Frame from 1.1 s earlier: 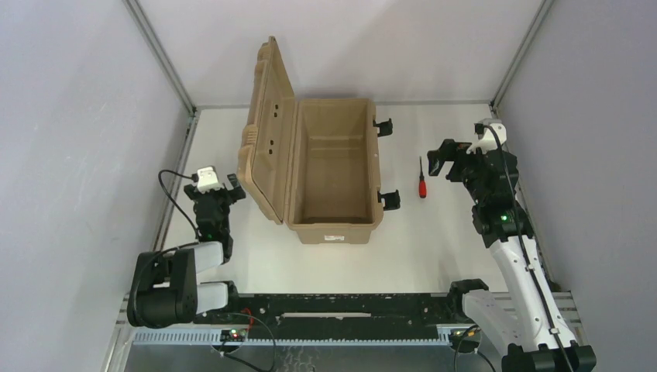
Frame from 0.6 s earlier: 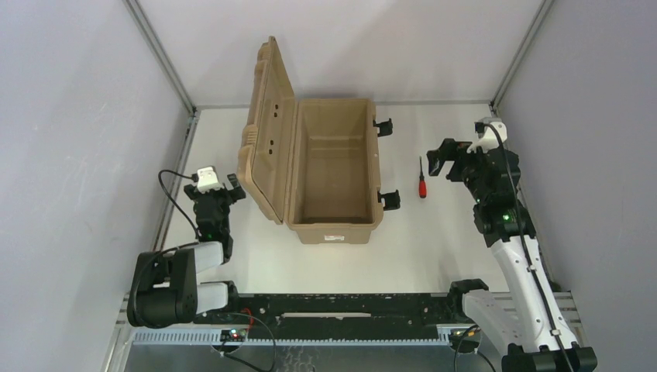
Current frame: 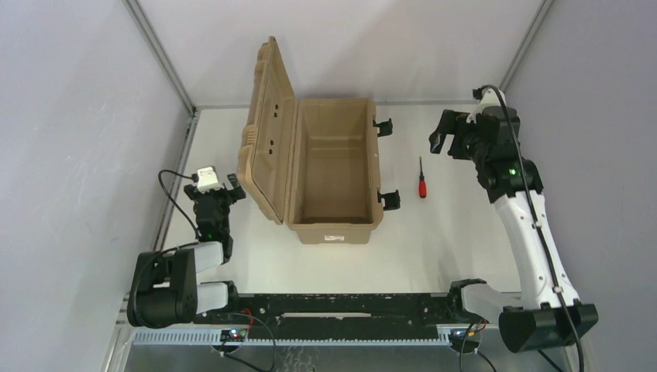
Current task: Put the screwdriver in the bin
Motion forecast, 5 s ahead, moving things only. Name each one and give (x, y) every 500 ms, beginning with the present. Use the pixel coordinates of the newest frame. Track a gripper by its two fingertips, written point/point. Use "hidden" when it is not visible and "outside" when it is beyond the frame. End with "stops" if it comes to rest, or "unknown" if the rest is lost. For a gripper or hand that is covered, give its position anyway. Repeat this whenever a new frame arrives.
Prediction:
red-handled screwdriver: (422, 180) (422, 180) (422, 180) (422, 180) (420, 176) (418, 169) (416, 157) (412, 142) (399, 129) (372, 129) (343, 142)
right gripper: (433, 151)/(455, 157) (425, 155)/(448, 160) (415, 174)/(442, 178) (415, 184)/(434, 186) (416, 182)/(428, 184) (415, 176)/(423, 178) (413, 165)/(420, 168) (408, 151)/(415, 155) (393, 138)/(401, 142) (366, 139)/(375, 142) (339, 151)/(347, 153)

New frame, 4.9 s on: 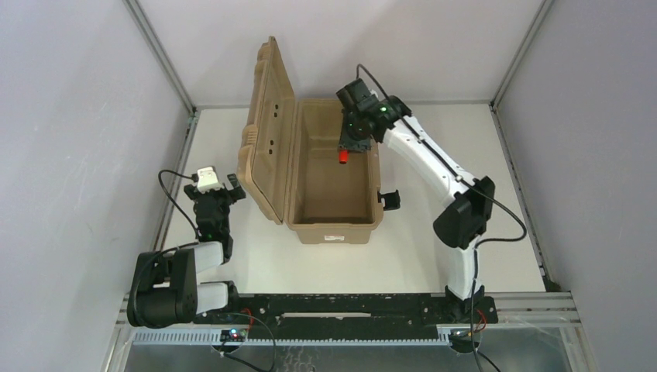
red-handled screwdriver: (344, 139) (338, 162) (338, 170) (338, 178) stops
right gripper: (340, 148)/(348, 150) (334, 168)/(342, 169) (334, 176)/(342, 177) (334, 183)/(342, 184) (330, 188)/(345, 188) (324, 180)/(347, 181) (323, 160)/(351, 162) (339, 142)/(364, 142) (395, 142)/(416, 145) (415, 164)/(435, 168) (414, 184)/(433, 187)

